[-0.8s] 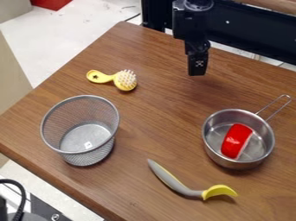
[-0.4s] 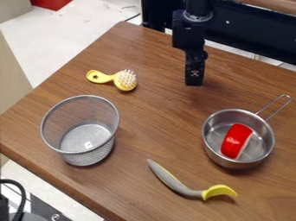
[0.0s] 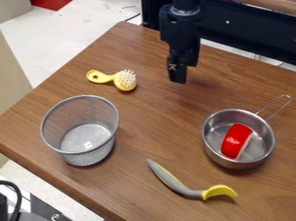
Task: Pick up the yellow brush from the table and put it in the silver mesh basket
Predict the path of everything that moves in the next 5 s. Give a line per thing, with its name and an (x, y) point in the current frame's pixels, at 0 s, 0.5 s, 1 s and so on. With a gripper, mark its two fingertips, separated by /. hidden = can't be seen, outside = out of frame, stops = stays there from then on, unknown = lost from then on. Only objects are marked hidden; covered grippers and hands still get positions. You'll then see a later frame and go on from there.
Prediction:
yellow brush: (116, 79) (116, 79) (116, 79) (116, 79) (116, 79) (115, 79) (114, 80) (129, 69) (154, 49) (129, 56) (103, 85)
black robot gripper: (178, 82)/(191, 65) (147, 65)/(163, 47) (118, 56)/(136, 38) (99, 65)/(115, 46) (100, 86)/(115, 67) (111, 95)/(126, 74) (113, 94)/(127, 76) (126, 83)/(143, 67) (148, 64)/(170, 50) (115, 67)/(147, 61) (88, 90)/(119, 96)

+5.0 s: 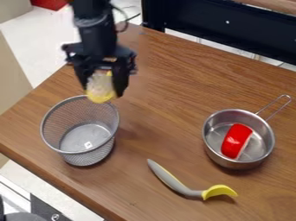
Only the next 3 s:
yellow brush: (103, 85) (85, 101) (82, 112) (84, 123) (85, 134) stops
black robot gripper: (88, 90)/(119, 96) (66, 104)/(95, 116) (64, 107)/(95, 119) (66, 106)/(100, 117) (69, 106)/(105, 115) (80, 103)/(120, 108) (87, 102)/(129, 103)

